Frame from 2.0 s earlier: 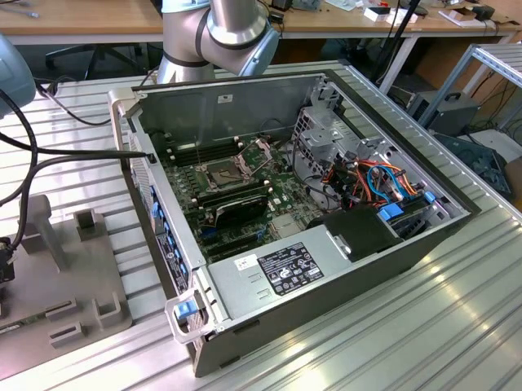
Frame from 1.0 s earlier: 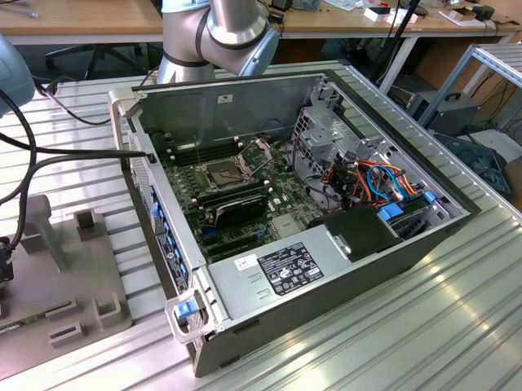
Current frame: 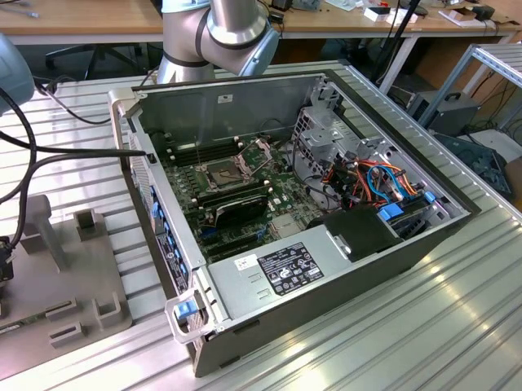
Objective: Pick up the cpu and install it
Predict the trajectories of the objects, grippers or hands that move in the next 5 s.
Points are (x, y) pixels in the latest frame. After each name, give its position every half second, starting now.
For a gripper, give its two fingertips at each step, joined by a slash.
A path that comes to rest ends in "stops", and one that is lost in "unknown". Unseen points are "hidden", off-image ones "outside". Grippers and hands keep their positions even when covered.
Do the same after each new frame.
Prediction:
gripper: (2, 294)/outside (3, 294)/outside (3, 294)/outside (0, 295)/outside (0, 295)/outside (0, 295)/outside outside outside outside outside outside

